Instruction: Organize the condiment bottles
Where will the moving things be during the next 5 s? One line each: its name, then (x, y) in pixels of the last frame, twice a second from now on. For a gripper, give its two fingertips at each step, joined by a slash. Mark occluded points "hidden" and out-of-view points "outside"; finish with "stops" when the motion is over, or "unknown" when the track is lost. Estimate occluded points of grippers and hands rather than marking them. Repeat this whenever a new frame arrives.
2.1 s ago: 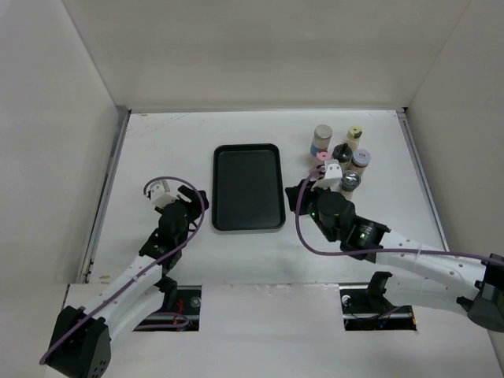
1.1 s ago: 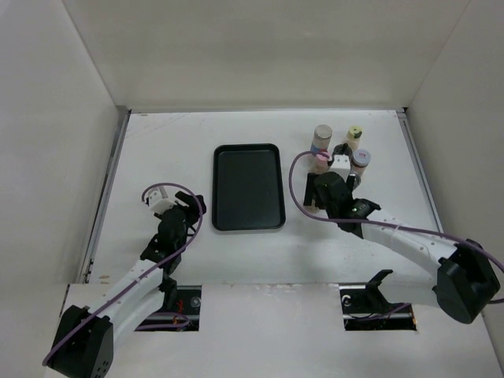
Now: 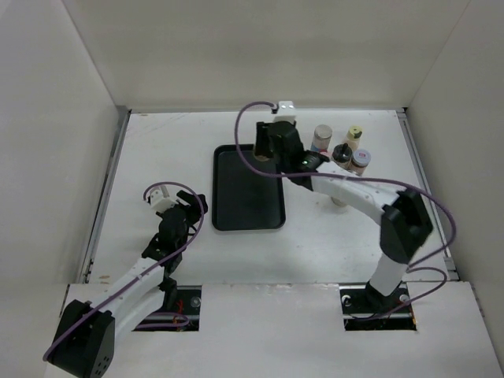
brown spice bottle with black cap: (264, 146) (230, 155) stops
grinder with clear grey lid: (346, 187) (346, 187) (346, 187) (346, 187) (345, 187) (323, 184) (279, 165) (255, 154) stops
robot's right gripper: (257, 139)/(275, 138) (223, 150)/(239, 147) (239, 150)/(260, 146) (342, 173)/(368, 182) (337, 180)/(360, 186) (326, 175)/(345, 178) (256, 144)/(275, 142) (243, 145)/(264, 143) (297, 138)/(307, 139) (311, 160)/(330, 163) (313, 157)/(327, 158)

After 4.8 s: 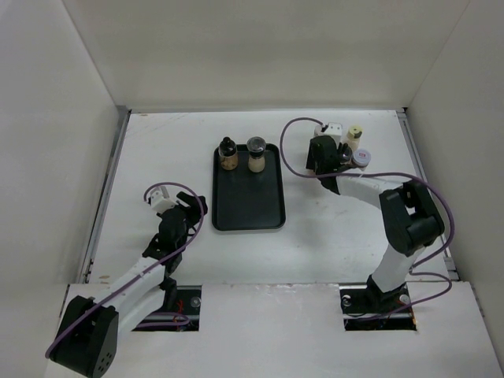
pink-capped spice bottle: (317, 164) hidden hidden hidden (231, 174) stops
tall bottle with blue label: (320, 143) (320, 143) (320, 143) (320, 143) (320, 143) (320, 143) (320, 143) (286, 154) (261, 165) (254, 171) (254, 171)
robot's right gripper: (314, 158)/(327, 160) (299, 158)/(314, 159) (236, 165)/(249, 162) (223, 174)/(243, 169) (282, 141)/(291, 142) (308, 124)/(331, 127) (313, 131)/(330, 133) (288, 133)/(306, 133) (246, 163)/(263, 158) (272, 158)/(285, 156) (327, 155)/(347, 160)

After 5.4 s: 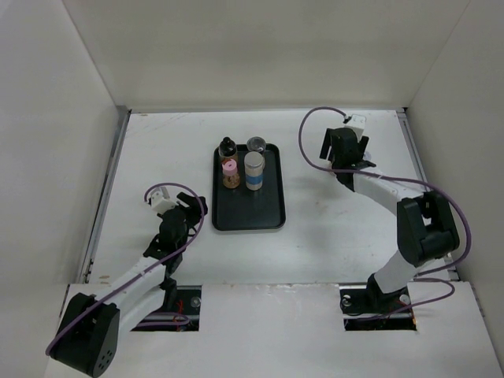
white spice bottle with black cap: (339, 159) (339, 159) (339, 159) (339, 159) (337, 159) (331, 158) (304, 174) (252, 197) (231, 202) stops
robot's right gripper: (330, 148)/(352, 153) (333, 140)/(354, 145) (332, 143)/(354, 147) (334, 144)/(357, 149) (334, 145)/(351, 149) (324, 147)/(341, 151) (314, 160)/(333, 162) (241, 198)/(258, 192) (217, 195)/(241, 187) (330, 149)/(336, 151) (351, 146)/(373, 154)

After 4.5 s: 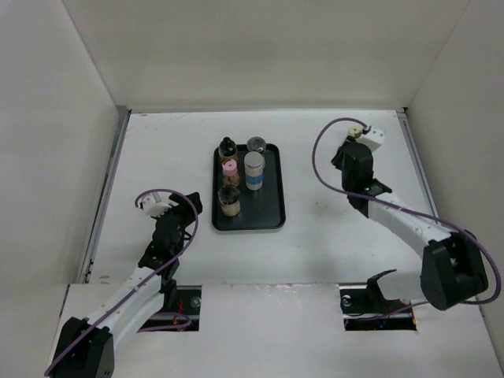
short brown jar with pale lid: hidden (359, 164) (357, 164) (300, 188) (258, 199) (245, 194) stops
yellow-capped spice bottle: (351, 140) (351, 140) (351, 140) (351, 140) (351, 140) (351, 140) hidden (351, 140) (350, 144) (304, 164) (273, 187)
robot's right gripper: (337, 148)/(345, 151) (351, 145)/(374, 154) (354, 150)/(371, 156) (294, 174)/(313, 175) (244, 190)/(262, 186) (236, 185)/(259, 180) (315, 148)/(326, 150) (347, 119)/(369, 126) (348, 129)/(361, 132) (312, 144)/(326, 146) (265, 183)/(278, 181)

